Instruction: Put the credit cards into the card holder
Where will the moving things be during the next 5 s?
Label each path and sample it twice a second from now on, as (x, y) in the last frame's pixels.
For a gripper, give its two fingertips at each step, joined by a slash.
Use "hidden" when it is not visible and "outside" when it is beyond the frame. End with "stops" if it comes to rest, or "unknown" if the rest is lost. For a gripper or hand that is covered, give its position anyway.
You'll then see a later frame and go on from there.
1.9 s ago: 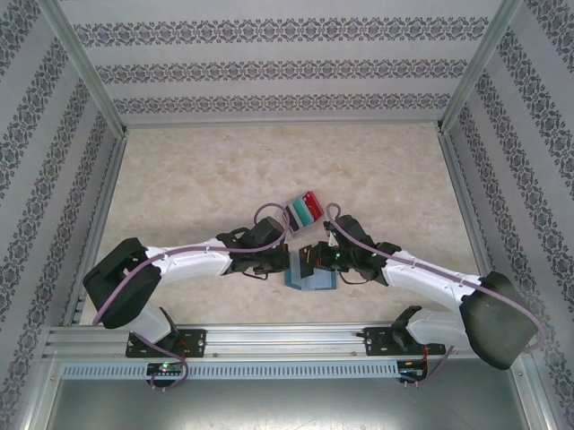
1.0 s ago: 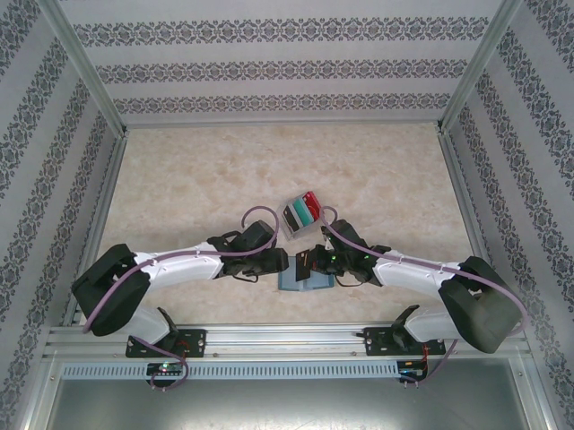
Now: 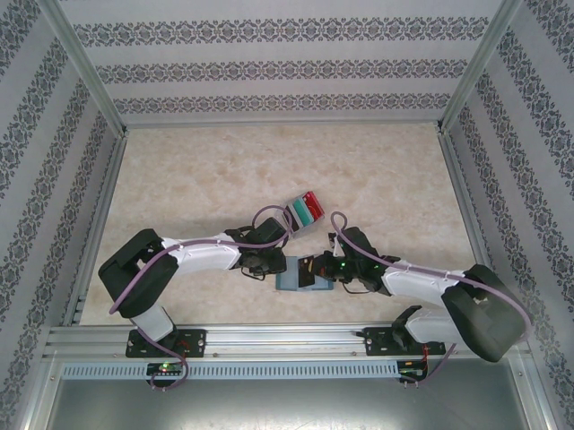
black credit card: (307, 271) (303, 271) (298, 271) (294, 271) stops
robot's left gripper: (276, 269)/(282, 268) (275, 269)/(282, 268) (276, 269)/(280, 269) (276, 269)/(280, 268) (275, 269)/(282, 268) (275, 254)/(282, 253) (291, 264)/(294, 264) (288, 263)/(295, 262) (261, 226)/(272, 220) (276, 221)/(288, 212) (278, 224)/(288, 216)
robot's right gripper: (311, 269)/(311, 269) (306, 268)/(306, 268) (300, 267)/(306, 269) (304, 269)/(305, 269) (300, 269)/(302, 270) (307, 266)/(308, 267) (316, 269)/(317, 269) (323, 256)/(330, 258) (310, 210)/(316, 209) (301, 209)/(308, 207) (302, 210)/(311, 208)

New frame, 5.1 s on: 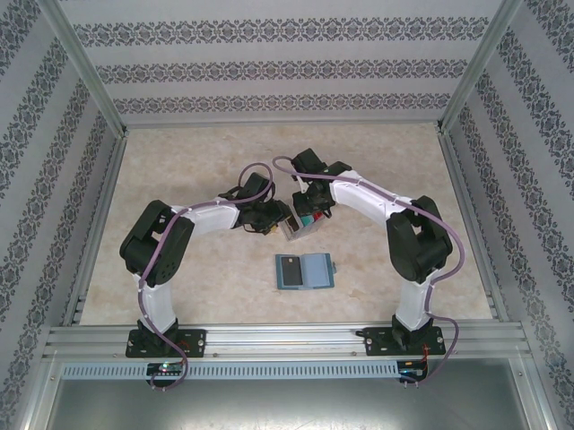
teal credit card: (303, 211) (303, 211) (303, 211) (303, 211) (303, 210) (304, 208) (304, 205) (310, 205) (314, 208) (307, 227) (300, 247)
robot's left gripper: (277, 225)/(287, 217) (279, 224)/(286, 218) (279, 224)/(286, 218) (279, 224)/(286, 219) (279, 224)/(286, 219) (279, 224)/(287, 219) (279, 222)/(289, 213) (288, 209)/(300, 198) (301, 214)/(309, 204) (307, 208)/(309, 205) (296, 216)/(296, 216)
robot's right gripper: (302, 211)/(311, 208) (301, 211)/(310, 207) (303, 209)/(311, 205) (304, 208)/(310, 204) (304, 206)/(308, 204) (303, 203)/(303, 203) (312, 199)/(312, 199) (328, 203)/(328, 203) (321, 204)/(321, 204) (320, 207)/(320, 207) (318, 224)/(321, 228)

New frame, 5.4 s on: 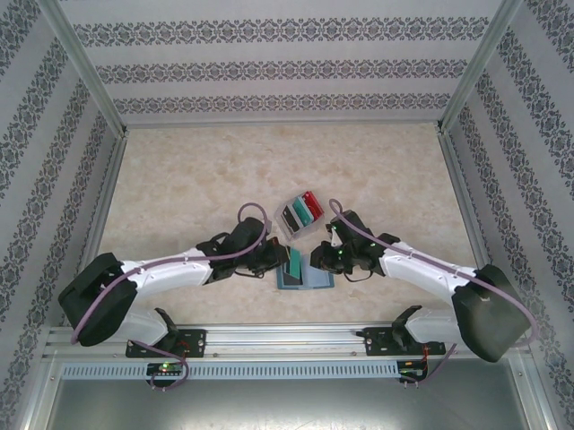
teal credit card: (294, 263) (298, 264) (301, 265) (304, 267) (303, 270) (306, 268) (310, 267) (315, 269) stops
robot's left gripper: (288, 258)/(288, 257) (293, 263)/(293, 263) (296, 264)/(297, 264) (300, 265)/(300, 265) (298, 268)/(298, 268) (299, 266)/(299, 266) (304, 266)/(304, 265) (300, 268)/(306, 266) (304, 269)/(307, 268) (295, 266)/(304, 264) (272, 229)/(284, 223)
robot's right gripper: (312, 263)/(317, 265) (326, 270)/(331, 271) (326, 270)/(330, 272) (327, 270)/(331, 271) (326, 270)/(331, 271) (326, 270)/(331, 271) (326, 270)/(331, 271) (326, 269)/(331, 271) (326, 269)/(331, 271) (330, 266)/(337, 268) (327, 223)/(338, 226)

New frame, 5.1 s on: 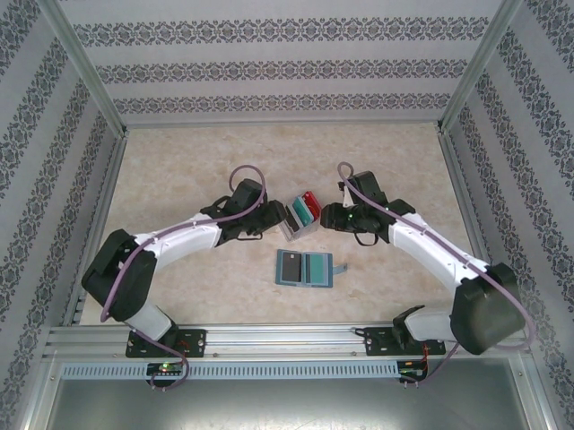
robot's left gripper: (270, 222)/(283, 215) (277, 220)/(287, 214) (280, 221)/(285, 218) (280, 221)/(285, 219) (280, 221)/(285, 219) (281, 221)/(285, 219) (281, 221)/(285, 219) (281, 221)/(286, 219) (277, 220)/(288, 214) (284, 209)/(299, 200) (301, 204)/(308, 199)
robot's right gripper: (324, 219)/(336, 221) (322, 207)/(336, 207) (314, 205)/(329, 202) (311, 205)/(326, 200) (313, 203)/(326, 199) (315, 200)/(326, 196) (316, 199)/(320, 198) (317, 192)/(317, 192) (323, 189)/(323, 189) (322, 200)/(322, 200) (318, 199)/(318, 199)

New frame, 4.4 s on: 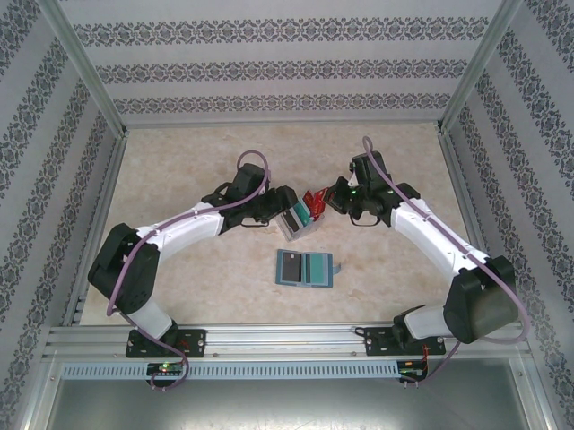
red credit card: (319, 202) (316, 198) (312, 195) (314, 191) (317, 189) (321, 192) (328, 259) (329, 262) (330, 264) (325, 260) (311, 258)
robot's left gripper: (281, 210)/(296, 201) (299, 205)/(308, 197) (304, 203)/(309, 198) (308, 194)/(309, 194) (311, 191)/(312, 191) (297, 206)/(307, 196) (264, 252)/(282, 244) (267, 265)/(283, 259) (275, 265)/(284, 261) (277, 266)/(283, 264) (283, 267)/(288, 266)
robot's right gripper: (325, 200)/(325, 200) (317, 198)/(317, 198) (319, 195)/(319, 195) (320, 192)/(322, 195) (320, 189)/(322, 193) (327, 193)/(327, 193) (333, 259)/(333, 259) (335, 264)/(335, 264) (332, 264)/(332, 264) (330, 258)/(330, 258) (313, 256)/(313, 256)

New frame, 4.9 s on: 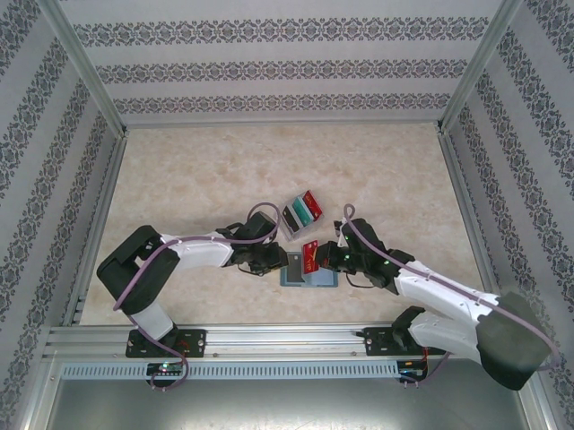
red credit card: (310, 257) (315, 261) (318, 263) (318, 265) (316, 266) (314, 268) (309, 269) (304, 270) stops
robot's right gripper: (315, 256)/(315, 256) (318, 261)/(318, 261) (320, 263)/(320, 263) (322, 264)/(322, 264) (318, 267)/(318, 267) (317, 267)/(317, 267) (313, 268)/(313, 268) (306, 268)/(310, 269) (308, 269)/(313, 271) (312, 272)/(315, 273) (305, 273)/(308, 274)

